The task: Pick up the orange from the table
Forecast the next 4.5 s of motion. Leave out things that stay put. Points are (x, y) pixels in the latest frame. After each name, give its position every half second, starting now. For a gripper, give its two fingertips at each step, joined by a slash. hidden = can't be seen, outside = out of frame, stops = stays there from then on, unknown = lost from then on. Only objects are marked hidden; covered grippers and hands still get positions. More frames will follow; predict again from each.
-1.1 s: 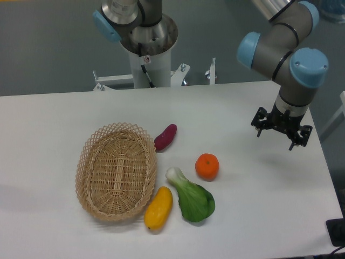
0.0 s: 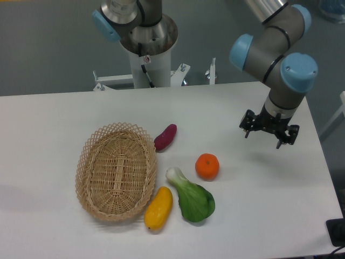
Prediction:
orange: (207, 166) (207, 166) (207, 166) (207, 166) (207, 166) (208, 166) (212, 165) (223, 164) (255, 159) (272, 153)
gripper: (278, 145)/(249, 136) (265, 150)/(237, 140) (254, 159)/(225, 151) (242, 167)/(213, 160) (225, 168)/(198, 161) (223, 173)/(196, 166) (216, 173)/(202, 169) (223, 168)/(212, 165) (263, 163)/(249, 161) (282, 158)/(266, 155)

